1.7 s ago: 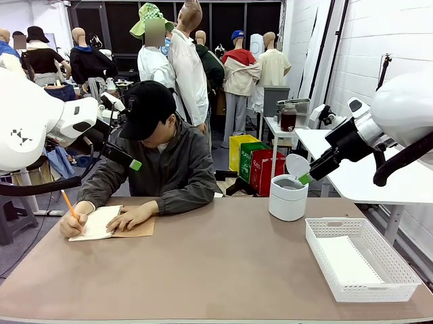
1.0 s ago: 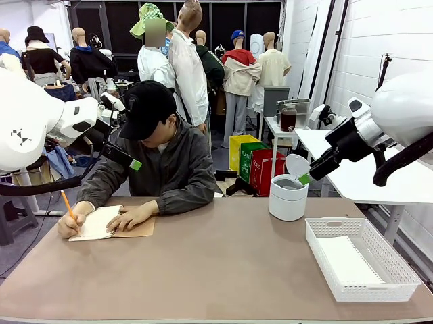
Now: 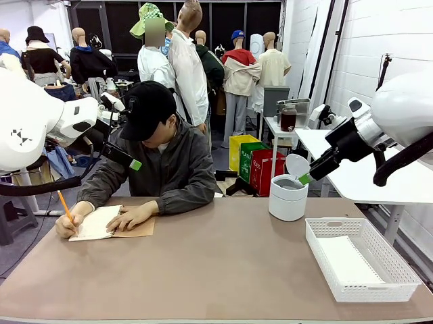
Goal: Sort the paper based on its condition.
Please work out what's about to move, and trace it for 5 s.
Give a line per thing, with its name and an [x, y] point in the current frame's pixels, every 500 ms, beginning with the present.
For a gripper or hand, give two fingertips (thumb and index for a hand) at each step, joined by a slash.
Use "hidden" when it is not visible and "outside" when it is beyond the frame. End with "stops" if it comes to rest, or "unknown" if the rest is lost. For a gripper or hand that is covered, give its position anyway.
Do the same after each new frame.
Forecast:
white sheet of notebook paper: [97, 223] [97, 223] [97, 223] [97, 223] [97, 223] [97, 223] [97, 223] [97, 223] [98, 220] [100, 219] [104, 213]
orange pencil: [68, 213] [65, 213] [62, 213] [63, 214] [66, 213] [85, 209] [129, 209] [160, 217] [173, 221] stops
hand on the left: [76, 225]/[74, 234] [74, 226]/[72, 233] [72, 226]/[70, 233] [72, 227]/[70, 233] [71, 226]/[68, 229] [79, 219]/[77, 218] [105, 211]/[103, 215] [109, 220]/[105, 226] [110, 222]/[106, 230] [111, 221]/[106, 232] [121, 213]/[116, 223]
hand on the right: [120, 210]/[107, 227] [120, 210]/[107, 227] [120, 210]/[107, 227] [120, 210]/[107, 227] [120, 210]/[107, 227] [119, 209]/[111, 222] [132, 203]/[133, 210] [158, 207]/[160, 213] [159, 208]/[165, 212] [136, 212]/[135, 221] [126, 217]/[118, 230]

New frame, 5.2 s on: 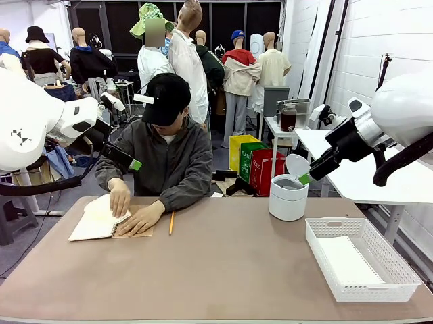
white sheet of notebook paper: [106, 210] [110, 194] [115, 179] [119, 174] [122, 180] [123, 180] [133, 179] [143, 184] [144, 183] [148, 183] [155, 183]
hand on the left: [127, 207]/[123, 215] [125, 187]/[122, 196] [123, 167]/[120, 176] [122, 160]/[121, 167] [123, 167]/[124, 172] [127, 168]/[128, 174] [142, 173]/[142, 180] [145, 177]/[148, 189] [142, 176]/[151, 187] [142, 175]/[146, 186] [144, 176]/[137, 183]
hand on the right: [127, 217]/[119, 230] [127, 217]/[119, 230] [127, 217]/[119, 230] [127, 217]/[118, 230] [129, 207]/[119, 220] [136, 183]/[123, 197] [147, 175]/[132, 183] [139, 175]/[140, 180] [140, 175]/[139, 180] [144, 175]/[142, 181] [151, 176]/[148, 182]

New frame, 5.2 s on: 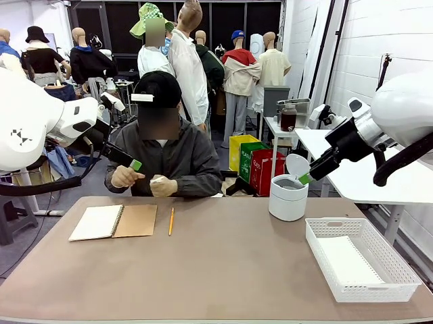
white sheet of notebook paper: [158, 183] [175, 206] [193, 229] [210, 252] stops
hand on the left: [144, 176]/[134, 182] [140, 182]/[131, 188] [136, 187]/[129, 193] [131, 192]/[127, 198] [132, 190]/[127, 197] [132, 191]/[127, 197] [134, 192]/[129, 198] [134, 194]/[128, 199] [133, 194]/[127, 200] stops
hand on the right: [154, 177]/[151, 183] [158, 188]/[160, 193] [162, 199]/[168, 202] [166, 211]/[177, 212] stops
robot's right gripper: [311, 169]/[300, 181] [311, 169]/[300, 181] [311, 169]/[300, 181] [311, 169]/[300, 181] [310, 170]/[299, 182] [285, 177]/[272, 192] [259, 189]/[246, 205] [258, 191]/[245, 207] [256, 193]/[243, 209] [235, 212]/[221, 230] [220, 223]/[207, 241]

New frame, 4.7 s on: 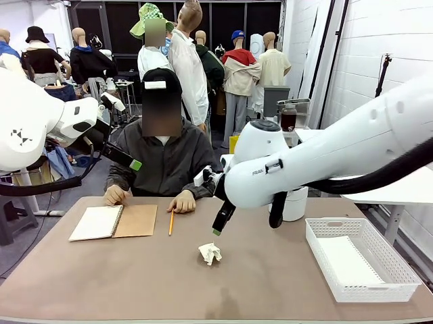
white sheet of notebook paper: [210, 252] [210, 252] [210, 252] [210, 252] [210, 252] [210, 252] [210, 251] [213, 243] [225, 224] [248, 200] [271, 176]
robot's right gripper: [227, 216]/[214, 234] [218, 228]/[205, 245] [218, 228]/[205, 246] [217, 237]/[205, 254] [215, 240]/[203, 257] [214, 244]/[202, 260] [212, 250]/[204, 260] [211, 250]/[205, 258] [228, 216]/[221, 223] [269, 179]/[262, 187] [275, 175]/[267, 183]

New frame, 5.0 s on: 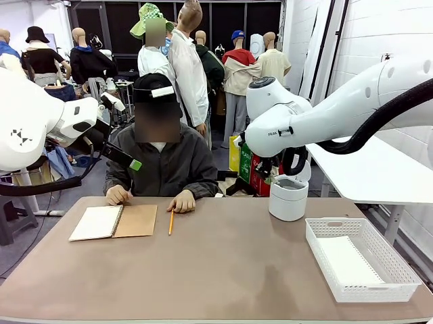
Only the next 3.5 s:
white sheet of notebook paper: [271, 176] [274, 175] [281, 173] [285, 173] [287, 175] [288, 176] hidden hidden
robot's right gripper: [275, 175]/[267, 183] [276, 175]/[268, 183] [283, 173]/[275, 180] [291, 171]/[284, 178] [290, 174]/[283, 181] [291, 174]/[285, 181] [292, 171]/[281, 182] [292, 168]/[278, 183]

